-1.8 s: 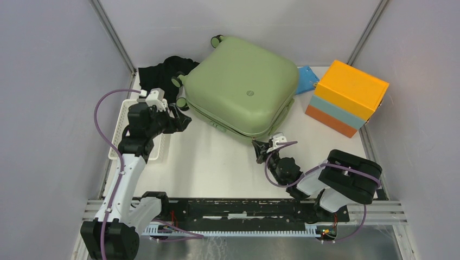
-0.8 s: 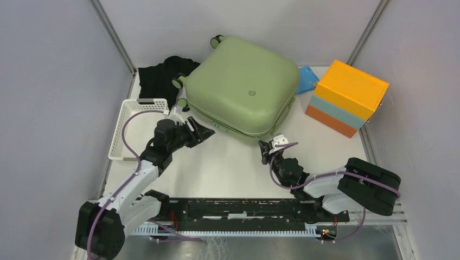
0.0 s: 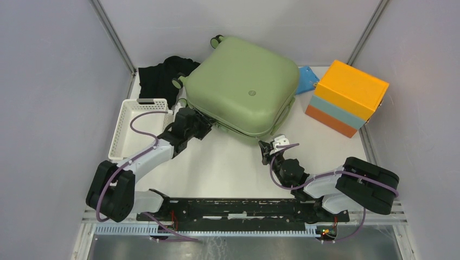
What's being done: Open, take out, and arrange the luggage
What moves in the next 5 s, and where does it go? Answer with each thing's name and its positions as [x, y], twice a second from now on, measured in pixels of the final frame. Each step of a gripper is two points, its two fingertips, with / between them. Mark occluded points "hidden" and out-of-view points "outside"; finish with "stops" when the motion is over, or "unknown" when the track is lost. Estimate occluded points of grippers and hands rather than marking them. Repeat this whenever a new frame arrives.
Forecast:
robot's left gripper: [211, 127]/[216, 120] [214, 124]/[217, 119] [216, 120]/[216, 120] [214, 122]/[214, 122] [202, 121]/[202, 121] [196, 124]/[196, 124] [213, 132]/[220, 127] [217, 128]/[223, 122] [219, 127]/[225, 121] [223, 122]/[224, 121] [219, 123]/[220, 122]
robot's right gripper: [260, 140]/[260, 140] [260, 140]/[260, 140] [264, 141]/[264, 141] [269, 139]/[269, 139] [272, 137]/[272, 137] [275, 135]/[275, 135] [275, 135]/[275, 135] [275, 135]/[275, 135] [276, 134]/[276, 134] [279, 133]/[279, 133] [285, 136]/[285, 136]

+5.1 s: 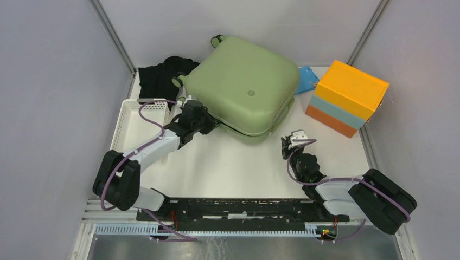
robot's left gripper: [218, 123]/[219, 122] [205, 130]/[205, 130] [207, 132]/[212, 130] [214, 128]/[219, 126] [219, 131]/[224, 128] [223, 135]/[228, 132] [223, 131]/[228, 127] [225, 133]/[232, 127] [231, 129]/[235, 126] [233, 128]/[235, 127] [212, 140]/[212, 140]
robot's right gripper: [281, 137]/[284, 136] [263, 146]/[275, 137] [267, 138]/[277, 130] [264, 133]/[268, 130] [264, 133]/[269, 129] [266, 133]/[266, 132] [269, 130]/[269, 130] [271, 130]/[271, 130] [272, 129]/[272, 129] [275, 127]/[275, 127] [277, 127]/[277, 127]

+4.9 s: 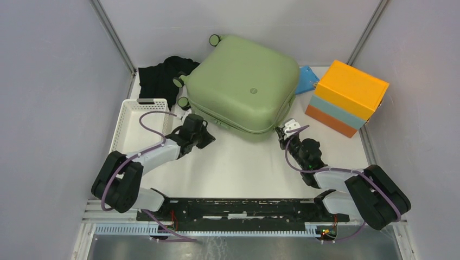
green hard-shell suitcase: [242, 87] [242, 87] [242, 87] [242, 87] [242, 87] [242, 86] [242, 87] [241, 91] [240, 97] [238, 101] [238, 101]
robot's left gripper: [214, 138]/[214, 138] [216, 130]/[218, 129] [226, 134]/[233, 129] [226, 135]/[234, 127] [229, 131]/[235, 125] [231, 133]/[238, 124] [235, 129]/[236, 128] [222, 134]/[222, 133] [206, 136]/[207, 136] [194, 130]/[195, 130] [188, 123]/[189, 123]
robot's right gripper: [277, 127]/[277, 127] [277, 125]/[277, 125] [280, 122]/[280, 122] [280, 122]/[280, 122] [279, 122]/[279, 122] [281, 122]/[281, 122] [280, 122]/[280, 122] [276, 128]/[276, 128] [286, 130]/[286, 130] stops

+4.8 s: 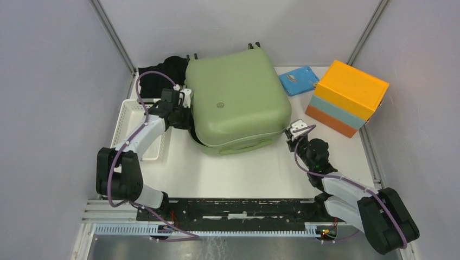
green hard-shell suitcase: [238, 101] [237, 101] [237, 101] [237, 101] [237, 101] [237, 101] [237, 101] [237, 101] [232, 103] [225, 106] [223, 106]
robot's left gripper: [190, 126]/[190, 126] [187, 121]/[188, 122] [170, 110]/[184, 114] [181, 106]/[197, 116] [231, 141]/[236, 155] [244, 156]/[248, 164] [246, 148]/[251, 158] [243, 147]/[245, 151] [234, 153]/[234, 154] [220, 161]/[220, 163] [219, 162]/[219, 163]
robot's right gripper: [286, 130]/[286, 130] [288, 126]/[288, 126] [287, 126]/[287, 126] [287, 126]/[287, 126] [287, 126]/[287, 126] [288, 126]/[288, 126] [288, 126]/[288, 126] [288, 126]/[288, 126] [284, 129]/[284, 129] [275, 133]/[275, 133] [272, 129]/[272, 129]

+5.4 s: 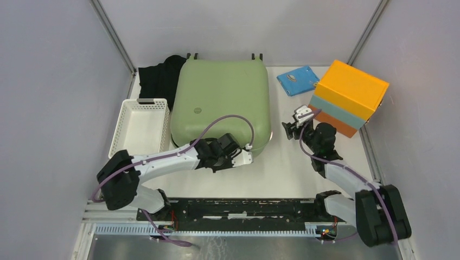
green hard-shell suitcase: [221, 107] [234, 104] stops
robot's left gripper: [221, 163]/[221, 164] [260, 153]/[263, 158] [263, 142]/[271, 160] [254, 142]/[260, 161] [204, 112]/[219, 116] [173, 110]/[185, 105] [175, 103]/[175, 103] [184, 98]/[184, 98] [186, 96]/[186, 96] [187, 97]/[187, 97] [189, 98]/[189, 97]
robot's right gripper: [282, 123]/[293, 115] [295, 123]/[310, 116] [294, 130]/[309, 123] [288, 135]/[302, 127] [273, 145]/[285, 134] [261, 153]/[270, 143] [257, 151]/[263, 143] [256, 152]/[262, 145] [254, 153]/[259, 147] stops

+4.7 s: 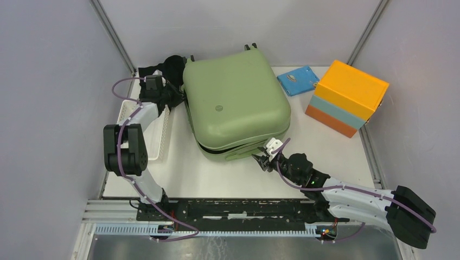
green hard-shell suitcase: [236, 103] [237, 103] [239, 103] [242, 101] [243, 98] [243, 95] stops
robot's left gripper: [188, 97]/[188, 97] [190, 98]/[191, 97] [197, 103]/[198, 102] [201, 96]/[202, 93] [204, 90]/[204, 87] [209, 79]/[210, 76] [213, 73]/[214, 70] [213, 74]/[214, 70] [214, 72]/[215, 68] [216, 71]/[217, 67] [218, 71]/[219, 66]
robot's right gripper: [252, 154]/[257, 148] [251, 154]/[256, 147] [247, 154]/[254, 145] [245, 151]/[252, 140] [252, 138]/[263, 125] [258, 136]/[274, 124] [267, 124]/[278, 120] [286, 115]/[286, 115] [266, 122]/[287, 112] [261, 115]/[272, 110] [273, 112]/[273, 112]

